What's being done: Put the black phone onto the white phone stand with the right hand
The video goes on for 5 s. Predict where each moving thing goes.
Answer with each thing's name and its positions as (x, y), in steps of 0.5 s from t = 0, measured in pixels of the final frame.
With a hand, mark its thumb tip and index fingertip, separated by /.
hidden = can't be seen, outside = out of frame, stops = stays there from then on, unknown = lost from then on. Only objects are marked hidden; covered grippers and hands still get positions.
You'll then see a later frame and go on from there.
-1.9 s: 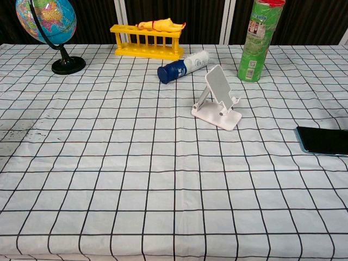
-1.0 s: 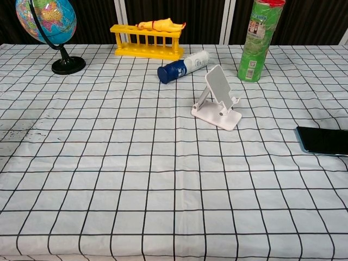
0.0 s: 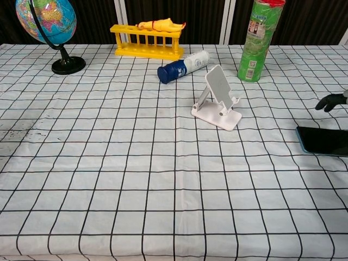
black phone: (334, 142) (334, 142) (334, 142) (334, 142) (335, 142) (335, 143) (336, 143) (330, 134) (325, 107) (294, 79) (263, 53)
five-fingered robot hand: (347, 146)/(316, 109) (323, 151)/(312, 119) (324, 153)/(312, 122) (328, 156)/(317, 126) (329, 158)/(319, 129) (329, 158)/(320, 130) (330, 157)/(321, 129) (321, 146)/(315, 118) (312, 113)/(312, 87) (286, 77)/(289, 61) (253, 49)/(264, 35)

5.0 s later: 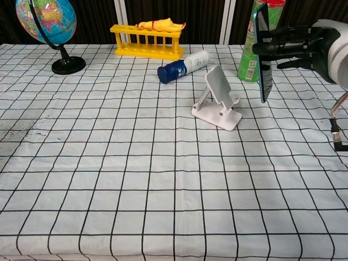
black phone: (263, 53) (236, 58) (230, 62) (225, 64) (223, 67) (222, 70) (219, 71) (216, 71) (214, 69) (212, 73) (211, 74)
five-fingered robot hand: (253, 49)/(264, 35) (225, 54)/(237, 41) (219, 57)/(233, 45) (213, 59)/(228, 47) (210, 61)/(226, 49) (209, 66)/(225, 53) (206, 67)/(221, 54) (204, 69)/(219, 54) (202, 66)/(217, 52) (199, 73)/(216, 55) (197, 73)/(221, 49)

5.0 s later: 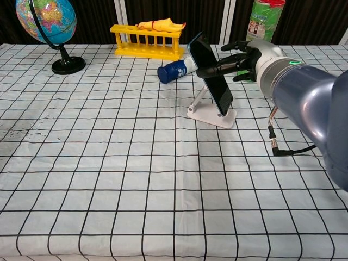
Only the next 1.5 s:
five-fingered robot hand: (197, 73)/(221, 49) (214, 66)/(244, 30) (325, 68)/(347, 44) outside

